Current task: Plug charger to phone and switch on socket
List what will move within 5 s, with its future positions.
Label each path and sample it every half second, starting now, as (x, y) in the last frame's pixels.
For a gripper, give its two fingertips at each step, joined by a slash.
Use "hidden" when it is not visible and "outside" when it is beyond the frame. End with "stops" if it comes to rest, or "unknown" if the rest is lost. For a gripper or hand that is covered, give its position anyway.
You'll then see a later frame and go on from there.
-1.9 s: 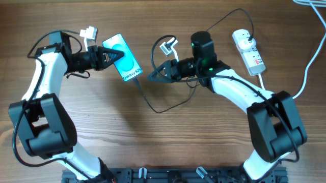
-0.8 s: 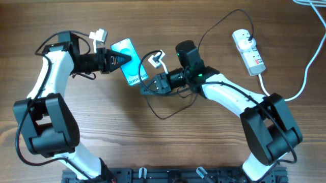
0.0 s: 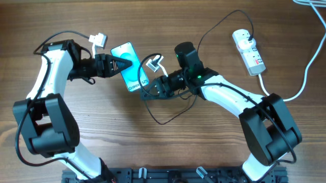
Galaxy S25 phone: (130, 67) (131, 68) (126, 73) (151, 71) (167, 74) (166, 82) (164, 83) (172, 82) (174, 82) stops
black charging cable: (198, 74) (198, 74) (196, 76) (204, 77) (210, 79) (212, 80) (210, 80) (212, 79) stops
robot's left gripper: (132, 63)/(132, 63) (133, 64)/(133, 64) (128, 69)/(128, 69) (161, 69)/(162, 69) (169, 74)/(169, 74) (169, 80)/(169, 80) (166, 80)/(167, 80) (164, 79)/(167, 78) (150, 75)/(166, 71) (94, 59)/(124, 59) (80, 79)/(113, 78)
robot's right gripper: (141, 96)/(141, 96) (140, 96)/(140, 96) (144, 85)/(147, 85) (185, 65)/(196, 65) (206, 74)/(226, 74) (204, 75)/(228, 75) (203, 75)/(227, 76) (202, 75)/(226, 77) (200, 76)/(223, 79) (206, 71)/(230, 75) (248, 68)/(284, 66)

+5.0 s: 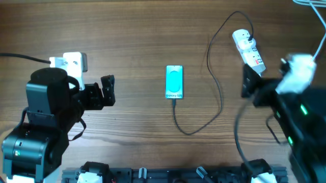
robot's left gripper: (80, 79)/(113, 78) (80, 79)/(113, 78) (80, 79)/(113, 78) (80, 79)/(113, 78) (79, 79)/(112, 78) (79, 79)/(112, 78) (79, 79)/(113, 78) (79, 79)/(113, 79) (87, 94)/(114, 95) (89, 97)/(115, 97) (89, 97)/(115, 97)
robot's right gripper: (248, 68)/(284, 66) (255, 106)/(293, 104) (262, 114)/(301, 113) (261, 88)/(298, 90) (245, 91)/(274, 92) (242, 92)/(271, 93) stops

